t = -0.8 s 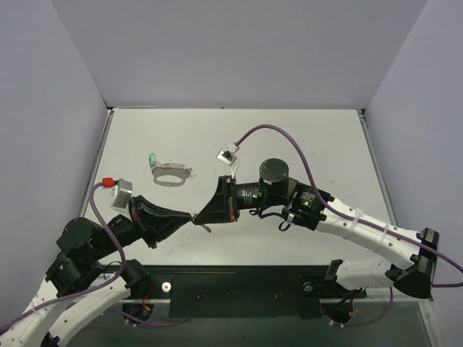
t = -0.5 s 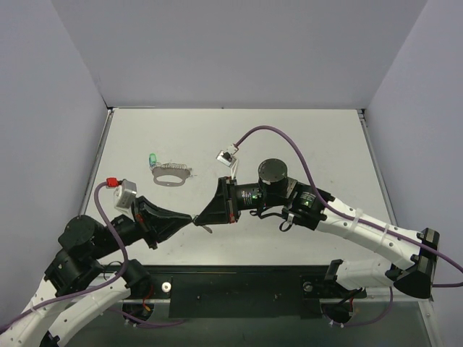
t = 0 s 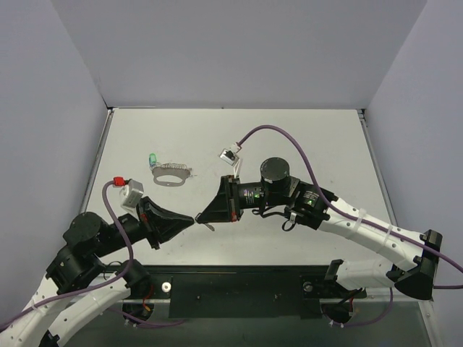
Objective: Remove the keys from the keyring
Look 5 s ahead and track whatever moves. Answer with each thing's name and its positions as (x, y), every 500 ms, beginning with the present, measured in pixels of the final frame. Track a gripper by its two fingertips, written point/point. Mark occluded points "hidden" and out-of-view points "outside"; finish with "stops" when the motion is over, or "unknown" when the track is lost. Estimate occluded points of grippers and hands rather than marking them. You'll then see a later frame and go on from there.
small silver key: (208, 225) (210, 221) (214, 218) (214, 214) (206, 202) (219, 176) (239, 167) (243, 165) (240, 160) (243, 171) (245, 174)
green key tag with ring: hidden (195, 213) (200, 210) hidden (208, 210) (205, 215) (198, 222) (191, 223) (186, 219) (185, 218) (189, 215)
robot's left gripper: (193, 219)/(193, 219) (198, 216)/(198, 216) (203, 212)/(203, 212) (204, 209)/(204, 209) (210, 209)/(210, 209) (206, 209)/(206, 209) (195, 216)/(195, 216) (186, 217)/(186, 217) (184, 216)/(184, 216) stops
robot's right gripper: (198, 220)/(198, 219) (200, 217)/(201, 216) (205, 212)/(206, 212) (207, 209)/(208, 209) (195, 196)/(195, 196) (201, 164)/(202, 164) (246, 165)/(247, 166) (239, 157)/(241, 158) (240, 160)/(243, 162) (232, 160)/(252, 168) (234, 178)/(259, 183)

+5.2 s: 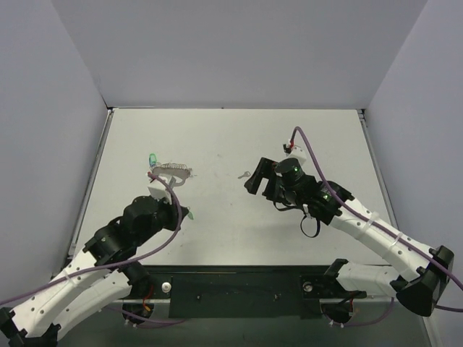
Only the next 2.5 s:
green key tag with ring: (190, 214) (200, 187) (194, 188) stops
robot's left gripper: (187, 210)/(187, 210) (199, 182)/(199, 182) (191, 160)/(210, 160) (177, 162)/(198, 162) (160, 193)/(180, 195) (152, 204)/(169, 209)
robot's right gripper: (246, 185)/(269, 191) (247, 180)/(268, 189) (245, 179)/(265, 188) (240, 179)/(260, 188) (231, 182)/(249, 190) (228, 179)/(241, 188)

